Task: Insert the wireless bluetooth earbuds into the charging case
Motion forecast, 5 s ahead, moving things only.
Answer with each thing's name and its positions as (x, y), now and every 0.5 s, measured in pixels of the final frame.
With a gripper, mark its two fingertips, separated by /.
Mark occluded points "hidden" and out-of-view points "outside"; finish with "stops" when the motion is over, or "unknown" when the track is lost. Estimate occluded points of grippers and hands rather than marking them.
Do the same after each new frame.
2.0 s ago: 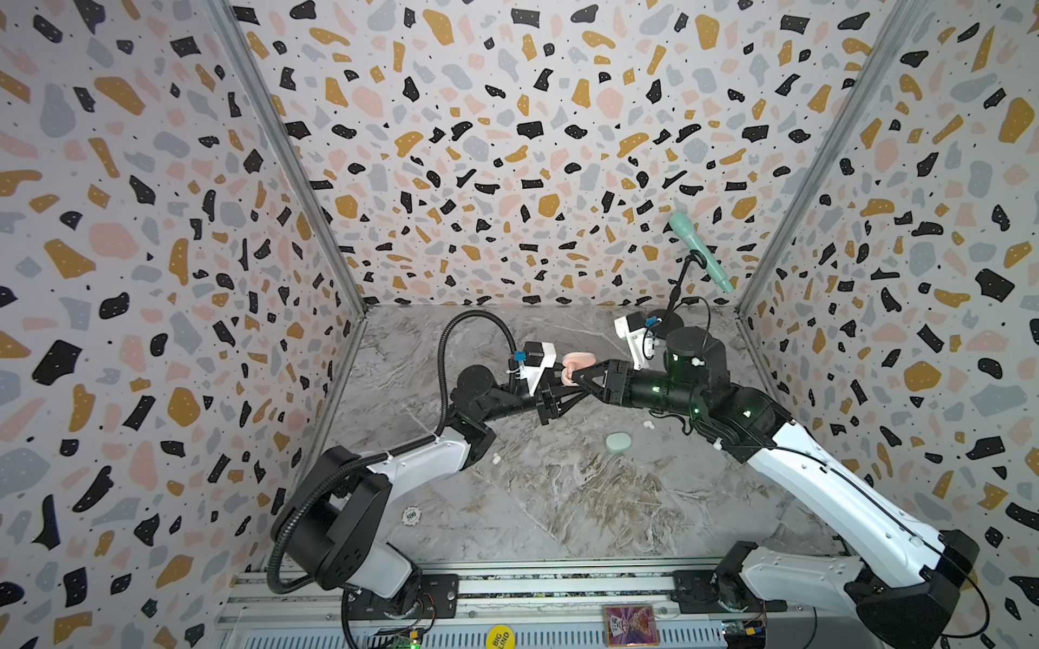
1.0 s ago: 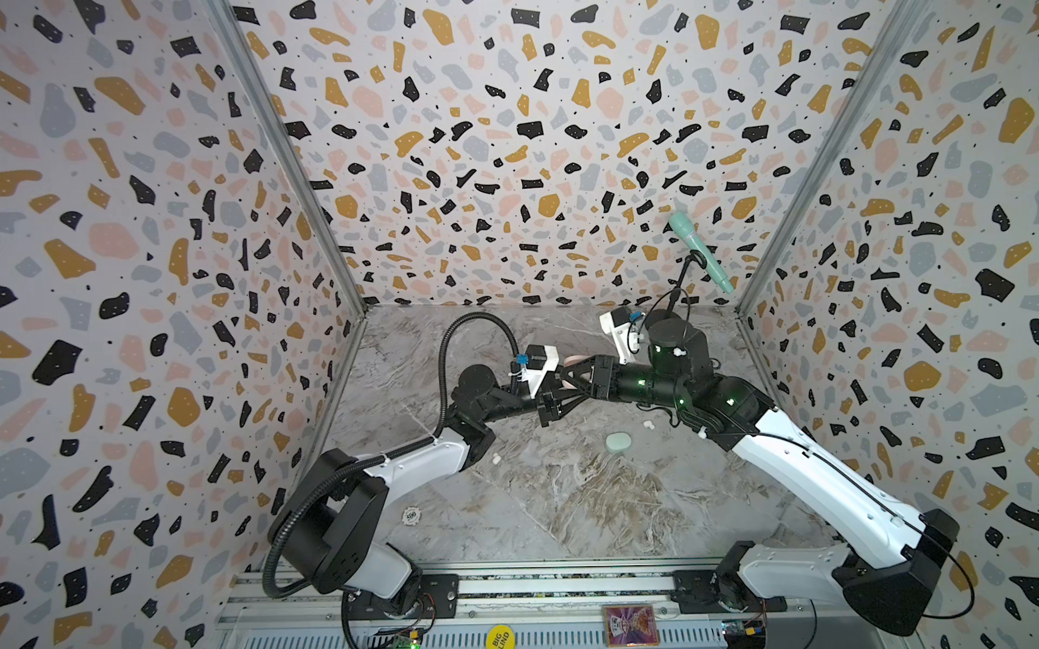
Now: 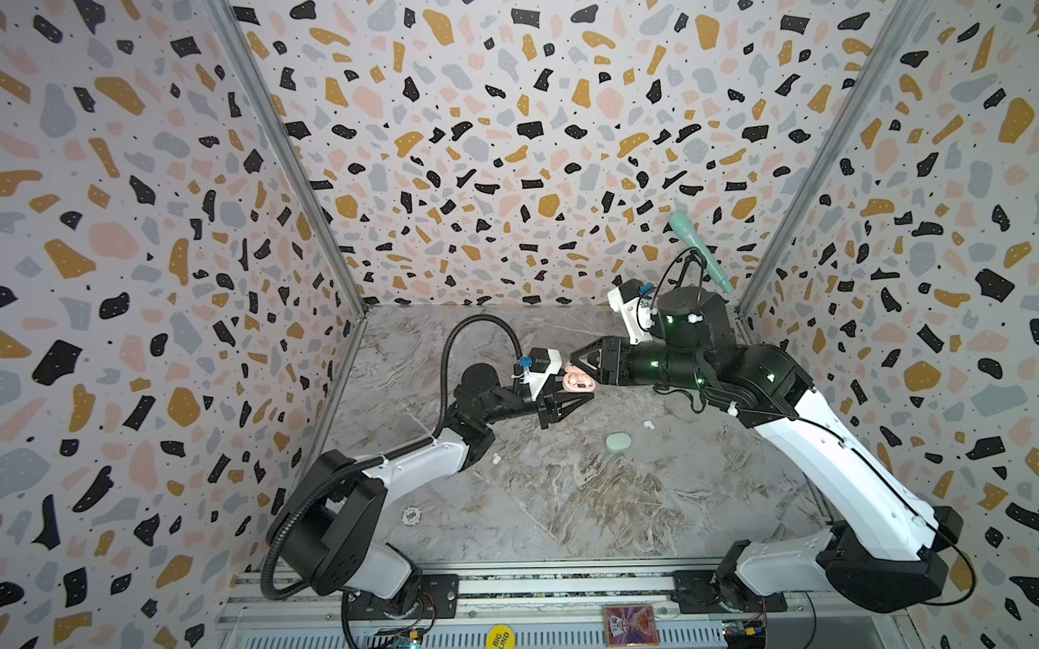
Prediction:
pink earbud charging case: (578, 378) (578, 377) (577, 382) (577, 386) (579, 387) hidden hidden hidden (644, 506) stops
robot's left gripper: (588, 378)/(593, 394) (588, 378)/(592, 395) (587, 379)/(592, 396) (587, 382)/(592, 398) (591, 387)/(596, 404) (591, 388)/(595, 405) (585, 381)/(596, 415) (567, 391)/(585, 430) stops
robot's right gripper: (575, 360)/(590, 361) (576, 354)/(590, 354) (578, 380)/(588, 379) (576, 378)/(590, 378) (569, 386)/(598, 388) (566, 393)/(591, 394) (584, 402)/(606, 404) (633, 476)/(656, 479) (627, 496)/(656, 499) stops

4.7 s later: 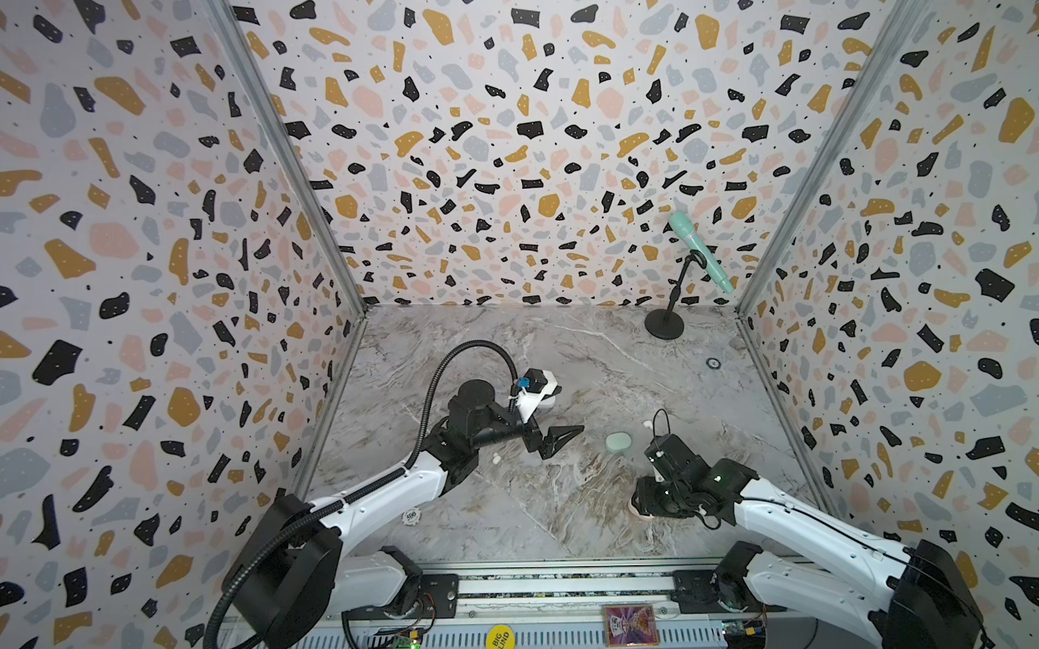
white earbud charging case: (544, 399) (544, 399) (544, 399) (544, 399) (544, 399) (544, 399) (544, 399) (544, 399) (558, 402) (573, 383) (572, 392)
robot's left gripper: (561, 390)/(581, 427) (559, 389)/(580, 427) (553, 385)/(575, 420) (522, 371)/(553, 394) (492, 378)/(526, 393) (486, 378)/(520, 391) (485, 379)/(519, 391) (485, 380)/(519, 393) (490, 383)/(524, 398) (536, 400)/(561, 430) (563, 394)/(579, 431)
robot's right gripper: (631, 500)/(650, 503) (626, 507)/(643, 508) (621, 487)/(648, 487) (589, 428)/(620, 428) (536, 386)/(568, 384) (524, 394)/(554, 390) (527, 397)/(552, 393) (531, 397)/(551, 394) (545, 400)/(567, 397) (562, 382)/(583, 378) (567, 393)/(586, 385)

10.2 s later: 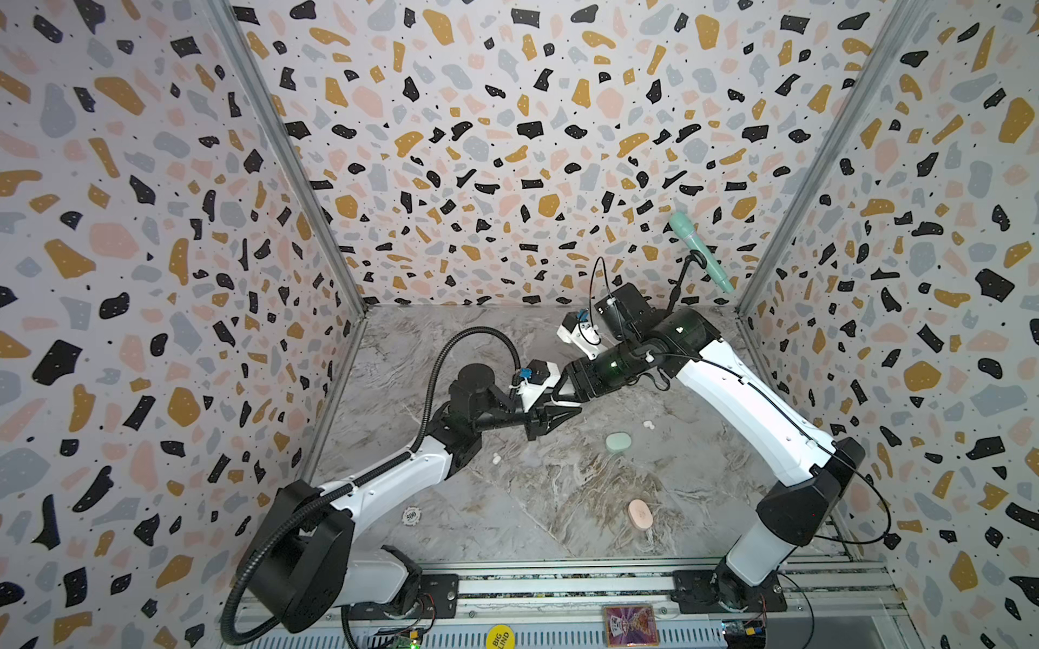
robot's right gripper: (554, 399)/(572, 393) (552, 400)/(575, 393) (568, 398)/(592, 390) (580, 403)/(602, 389) (569, 402)/(591, 394) (567, 393)/(590, 393) (564, 395)/(582, 396) (569, 389)/(587, 390) (563, 402)/(584, 399) stops

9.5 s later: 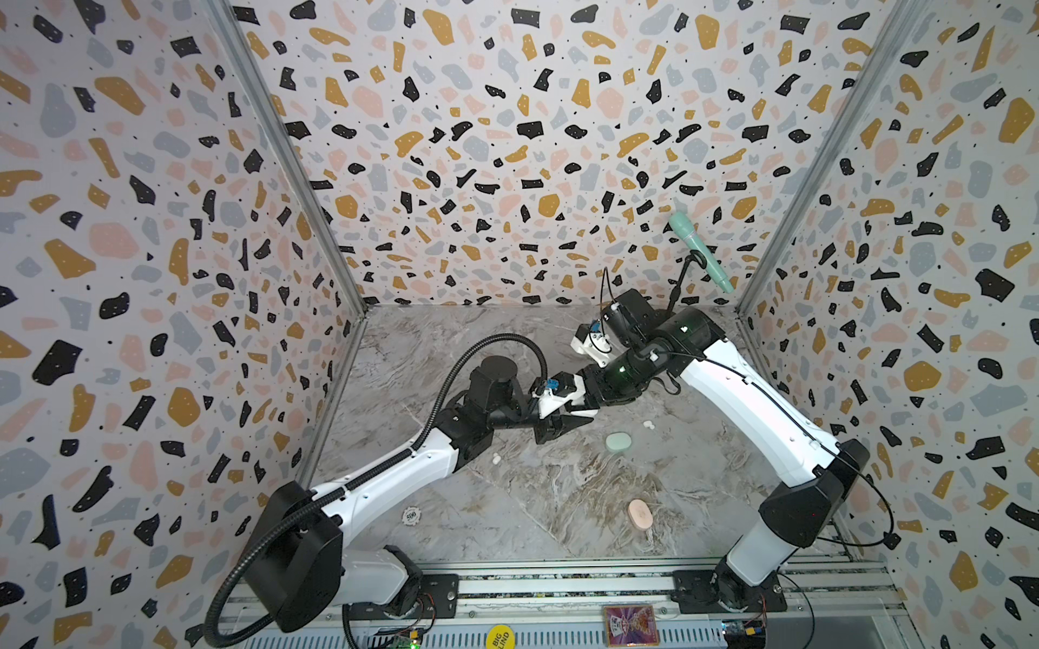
white earbud charging case: (580, 404) (581, 405) (582, 405) (583, 410) (582, 423) stops
robot's left gripper: (587, 400)/(592, 420) (587, 400)/(591, 422) (587, 400)/(591, 420) (590, 403)/(594, 422) (587, 421)/(591, 439) stops
robot's right gripper: (568, 408)/(589, 405) (568, 408)/(588, 405) (568, 408)/(588, 405) (565, 404)/(599, 400) (602, 403)/(631, 390) (592, 440)/(612, 410) (584, 432)/(605, 402) (587, 430)/(608, 401) (594, 414)/(617, 389) (582, 438)/(599, 407) (584, 434)/(603, 403)

